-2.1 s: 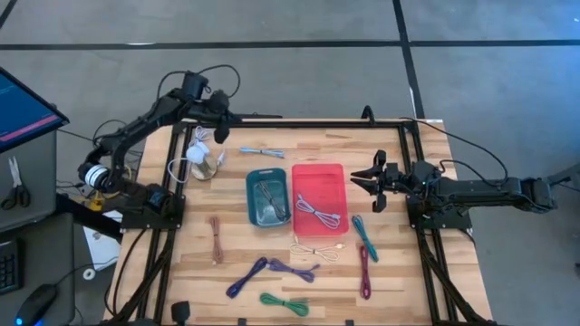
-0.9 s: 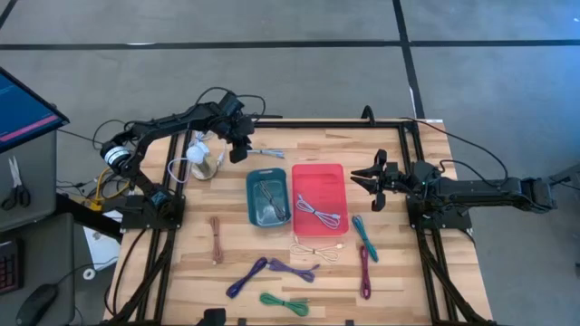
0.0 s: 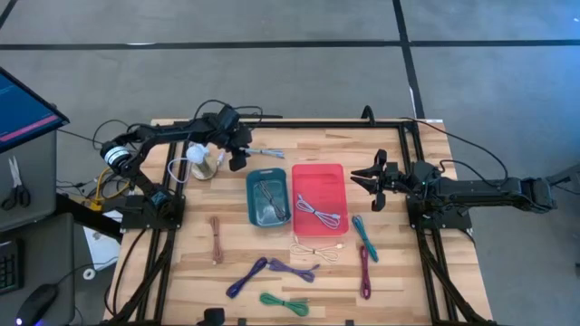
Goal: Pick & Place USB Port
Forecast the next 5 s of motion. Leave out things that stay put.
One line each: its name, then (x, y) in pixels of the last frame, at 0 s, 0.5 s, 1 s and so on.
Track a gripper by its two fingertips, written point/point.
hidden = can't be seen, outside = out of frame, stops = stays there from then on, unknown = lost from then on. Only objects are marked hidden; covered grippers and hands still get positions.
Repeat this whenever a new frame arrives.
light blue cable bundle: (262, 152) (262, 152) (261, 149) (262, 139) (269, 134) (287, 149) (304, 182) (310, 196) (313, 202) (314, 204) (309, 202)
robot's left gripper: (248, 149)/(249, 157) (244, 147)/(246, 155) (246, 151)/(247, 156) (244, 145)/(244, 145) (249, 128)/(250, 128) (268, 152)/(268, 152) (286, 182)/(286, 182) (293, 193)/(293, 193) (300, 196)/(300, 196) (301, 193)/(300, 196) (308, 177)/(307, 182)

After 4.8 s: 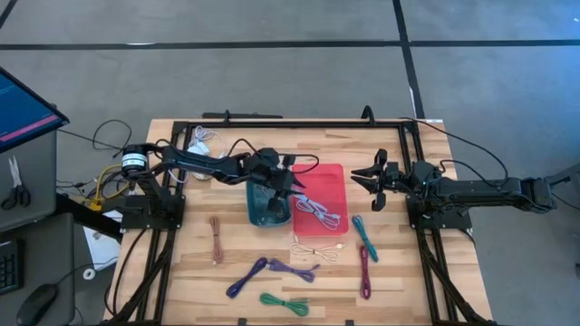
robot's left gripper: (305, 189)/(304, 194) (294, 156)/(295, 162) (261, 156)/(262, 160) (245, 174)/(245, 174) (244, 177)/(244, 177) (244, 175)/(244, 176) stops
robot's right gripper: (351, 175)/(351, 171) (351, 174)/(351, 170) (351, 174)/(351, 170) (351, 173)/(352, 169) (351, 171)/(352, 167) (340, 171)/(341, 168) (327, 184)/(332, 174) (319, 195)/(323, 185) (309, 205)/(312, 196) (309, 204)/(312, 197) (312, 201)/(316, 195)

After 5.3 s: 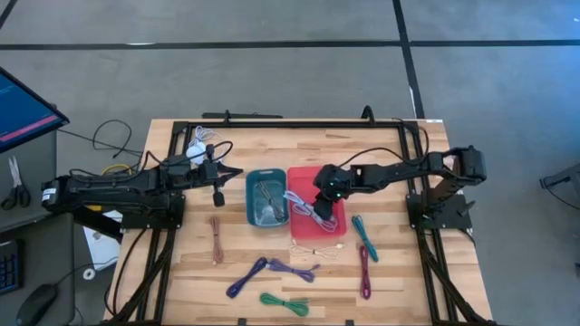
robot's right gripper: (311, 208)/(314, 201) (311, 215)/(313, 208) (312, 212)/(315, 204) (311, 227)/(313, 218) (307, 212)/(308, 204) (303, 203)/(305, 196) (306, 187)/(307, 183) (338, 193)/(339, 191) stops

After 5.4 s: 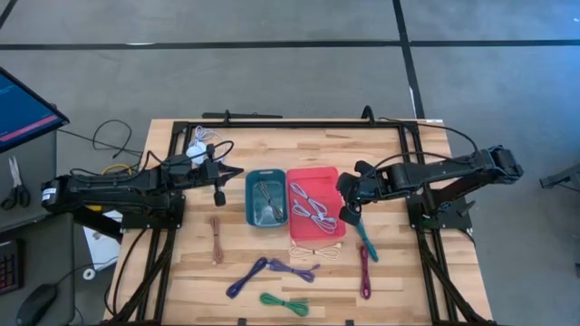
teal cable bundle: (365, 238) (365, 238) (365, 238) (365, 238) (365, 238) (365, 238) (366, 239) (366, 239) (364, 233) (356, 219) (336, 200)
robot's right gripper: (340, 195)/(340, 195) (349, 194)/(349, 194) (364, 197)/(364, 197) (364, 208)/(364, 208) (368, 217)/(368, 217) (367, 219)/(369, 217) (355, 237)/(363, 229) (355, 237)/(363, 229) (359, 231)/(360, 230) (350, 215)/(350, 215) (324, 197)/(324, 197)

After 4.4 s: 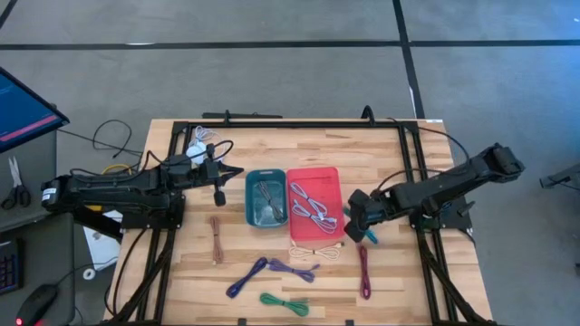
teal cable bundle: (361, 225) (343, 203) (317, 198) (290, 196) (273, 194) (272, 197) stops
robot's right gripper: (352, 221)/(352, 220) (335, 200)/(336, 199) (299, 189)/(299, 189) (274, 188)/(274, 188) (259, 193)/(259, 192) (262, 195)/(263, 194) (264, 193)/(264, 193) (261, 194)/(262, 190) (268, 191)/(269, 184) (295, 192)/(295, 187) (317, 204)/(318, 198)

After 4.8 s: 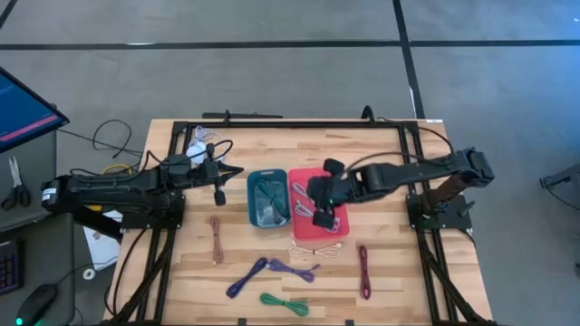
robot's right gripper: (310, 198)/(311, 192) (325, 222)/(326, 216) (329, 238)/(329, 231) (323, 260)/(323, 253) (320, 259)/(320, 252) (322, 267)/(322, 262) (329, 261)/(330, 255) (327, 263)/(330, 252) (327, 257)/(329, 250) (324, 256)/(326, 250) (325, 256)/(325, 256)

